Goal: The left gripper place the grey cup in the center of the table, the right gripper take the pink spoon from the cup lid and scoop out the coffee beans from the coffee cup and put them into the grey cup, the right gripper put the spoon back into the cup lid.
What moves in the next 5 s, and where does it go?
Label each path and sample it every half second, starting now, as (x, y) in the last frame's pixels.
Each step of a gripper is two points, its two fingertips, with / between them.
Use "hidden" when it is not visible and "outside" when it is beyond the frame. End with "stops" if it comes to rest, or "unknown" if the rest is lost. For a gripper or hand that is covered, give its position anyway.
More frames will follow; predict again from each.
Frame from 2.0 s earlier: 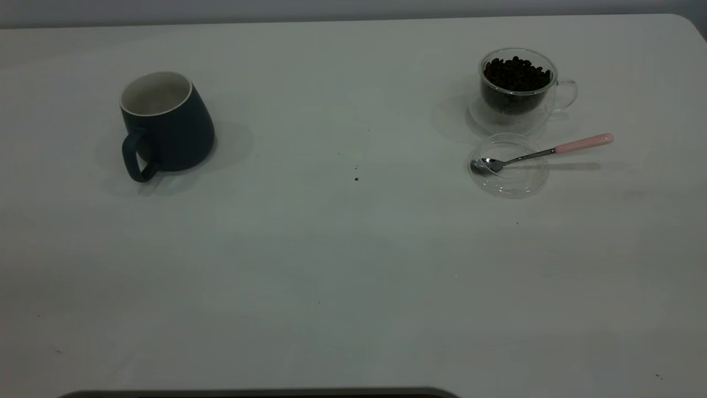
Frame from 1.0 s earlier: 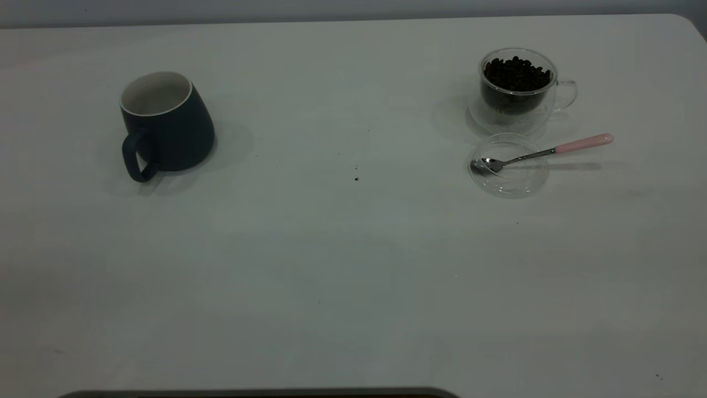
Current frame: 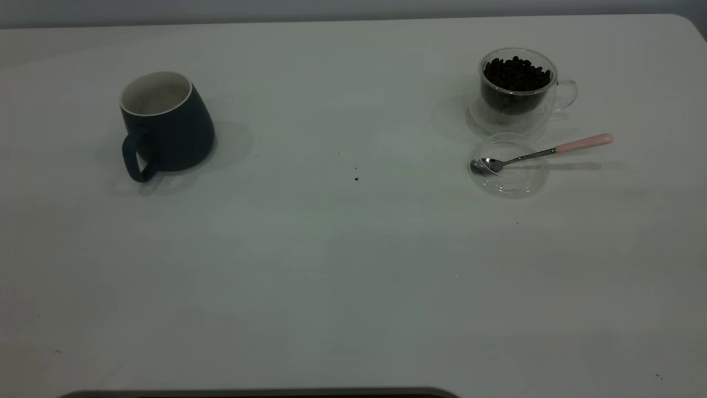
dark grey mug: (166, 124) (166, 124) (166, 124) (166, 124) (167, 124) (218, 124) (276, 124) (299, 125) stops
robot's left gripper: outside outside outside/(24, 60) (70, 85)/(91, 109) (117, 98)/(116, 131) (184, 104)/(171, 138) (254, 101)/(243, 137) (235, 109)/(227, 143) outside/(83, 10) outside outside

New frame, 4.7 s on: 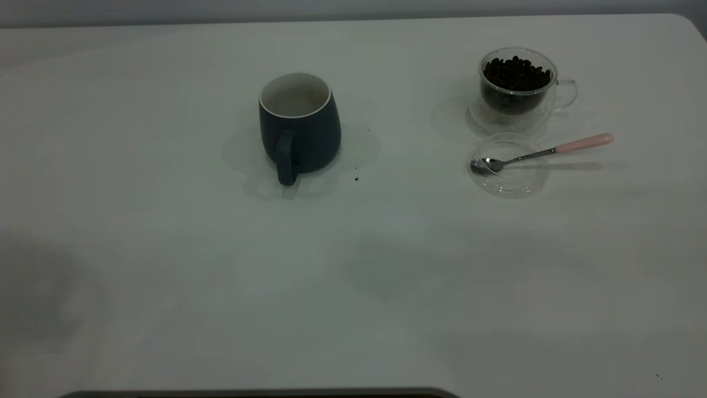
robot's right gripper: outside outside outside outside outside outside outside outside (628, 29)/(676, 38) (635, 71)/(663, 96) (598, 122)/(615, 150)

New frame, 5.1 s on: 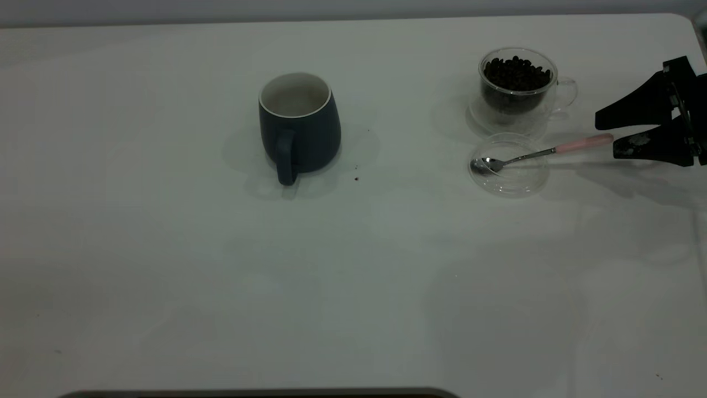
pink-handled spoon: (541, 154) (541, 154) (541, 154) (540, 154) (538, 154) (545, 148) (555, 136) (567, 29) (578, 32) (577, 54) (568, 65)
robot's right gripper: (596, 123)/(613, 151) (584, 125)/(599, 153) (574, 124)/(588, 153) (570, 126)/(584, 154) (564, 126)/(578, 153) (569, 140)/(573, 147) (595, 126)/(596, 131) (616, 26)/(617, 32) (629, 18)/(632, 23) (613, 46)/(616, 51) (609, 53)/(611, 58)

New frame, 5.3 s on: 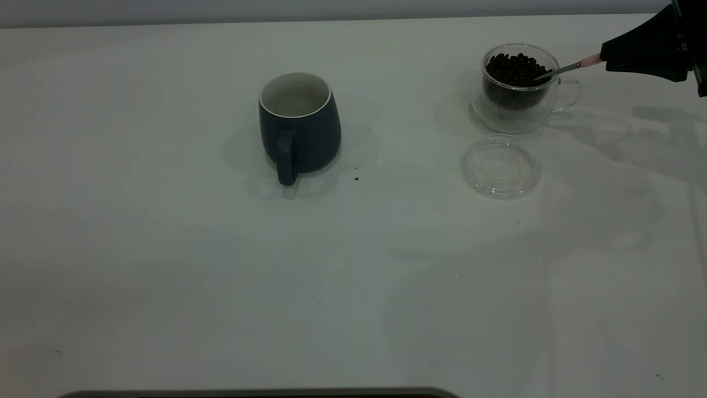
dark grey mug: (299, 125) (299, 125) (299, 125) (299, 125) (299, 125) (299, 125) (299, 125) (299, 125) (315, 125) (321, 124) (321, 124)
pink-handled spoon: (564, 70) (559, 72) (569, 68) (568, 61) (551, 50) (478, 41) (411, 40) (372, 75) (366, 85) (369, 77) (379, 47)
robot's right gripper: (604, 57)/(607, 63) (594, 60)/(597, 66) (612, 53)/(614, 59) (607, 58)/(608, 66) (606, 45)/(606, 53) (552, 16)/(552, 24) (443, 28)/(445, 36) (406, 60)/(410, 67) (399, 69)/(403, 75) (400, 54)/(405, 57) (406, 17)/(412, 19)

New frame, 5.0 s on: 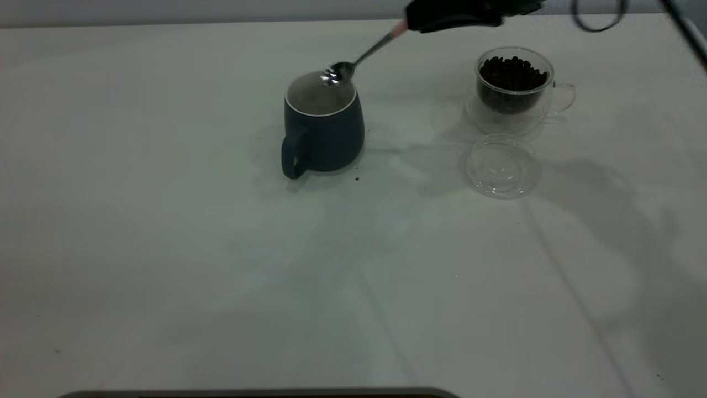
pink-handled spoon: (380, 44) (517, 66) (524, 102) (530, 138) (534, 159) stops
robot's right gripper: (411, 17)/(416, 19) (569, 43)/(574, 47) (601, 112)/(605, 117) (582, 143)/(586, 148) (569, 163)/(578, 175) (570, 155)/(597, 174) (575, 111)/(609, 121) (564, 52)/(619, 60) (581, 150)/(639, 163) outside outside

